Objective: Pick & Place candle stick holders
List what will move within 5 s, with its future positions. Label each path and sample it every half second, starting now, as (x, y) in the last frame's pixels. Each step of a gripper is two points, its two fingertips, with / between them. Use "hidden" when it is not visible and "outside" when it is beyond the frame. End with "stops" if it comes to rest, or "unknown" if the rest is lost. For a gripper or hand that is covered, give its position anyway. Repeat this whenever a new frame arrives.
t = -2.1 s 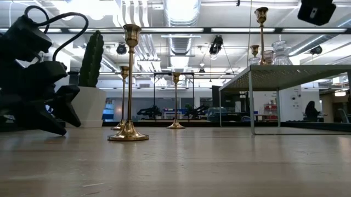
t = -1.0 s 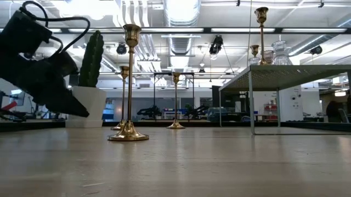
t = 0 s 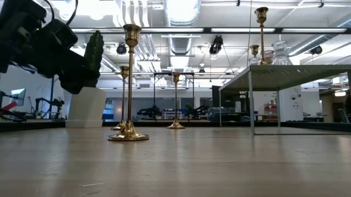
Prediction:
brass candlestick holder: (129, 83) (129, 83) (129, 82) (168, 50) (207, 17) (236, 5) (247, 2) (269, 2) (303, 3) (337, 3) (321, 16)
robot's left gripper: (101, 63)/(91, 49) (126, 57)/(113, 45) (147, 59)/(139, 52) (156, 4)/(156, 2) outside outside outside outside outside outside outside
robot's right gripper: outside outside outside outside outside outside outside outside outside outside (297, 5)/(297, 5)

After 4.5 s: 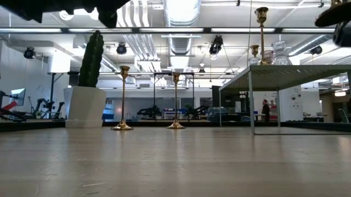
brass candlestick holder: (337, 3) (321, 16) (304, 30) (304, 34) (305, 27) (302, 10) (299, 2) (297, 16) (296, 32) (295, 44) (294, 44)
robot's right gripper: outside (297, 5)/(297, 5) (294, 27)/(294, 27) (296, 31)/(296, 31) (298, 25)/(298, 25) outside outside (289, 11)/(289, 11) (286, 33)/(287, 33) (290, 45)/(290, 45) (290, 45)/(291, 46)

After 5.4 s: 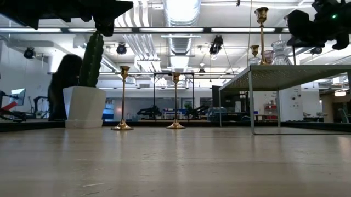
robot's right gripper: (287, 45)/(291, 46) (284, 35)/(295, 38) (290, 34)/(297, 40) (305, 28)/(308, 36) outside/(313, 0) outside outside (301, 11)/(301, 11) (280, 13)/(280, 13) outside outside

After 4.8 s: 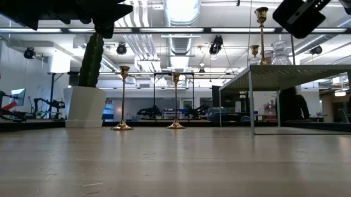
brass candlestick holder: (176, 101) (176, 101) (176, 101) (176, 101) (178, 101) (181, 101) (183, 101) stops
robot's left gripper: outside (137, 12)/(139, 6) (154, 54)/(159, 52) (172, 74)/(180, 74) (171, 87)/(178, 87) (177, 89)/(180, 89) (188, 83)/(188, 83) (180, 85)/(183, 85) (178, 80)/(186, 79) (181, 84)/(188, 82) (184, 94)/(191, 93)

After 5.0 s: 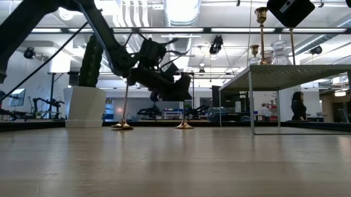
brass candlestick holder: (184, 101) (185, 97) (190, 67) (203, 39) (218, 46) (224, 56) (225, 58) stops
robot's left gripper: (184, 94)/(191, 93) (190, 90)/(191, 90) (194, 60)/(194, 60) (208, 20)/(208, 20) (221, 36)/(221, 35) (227, 47)/(227, 46) (228, 46)/(228, 45) (229, 48)/(229, 48) (229, 50)/(230, 49) (228, 48)/(230, 46) (226, 57)/(230, 53)

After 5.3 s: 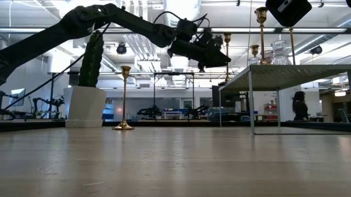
brass candlestick holder: (124, 99) (124, 99) (124, 99) (124, 99) (124, 99) (124, 99) (130, 90) (148, 61) (174, 37) (203, 38) (218, 40)
robot's left gripper: (224, 59)/(228, 55) (207, 49)/(209, 45) (169, 33)/(169, 26) (128, 35)/(129, 27) (111, 76)/(115, 72) (120, 84)/(126, 82) (132, 88)/(132, 88) (153, 50)/(153, 50) (177, 23)/(178, 22) (207, 26)/(207, 25) (226, 28)/(226, 28)

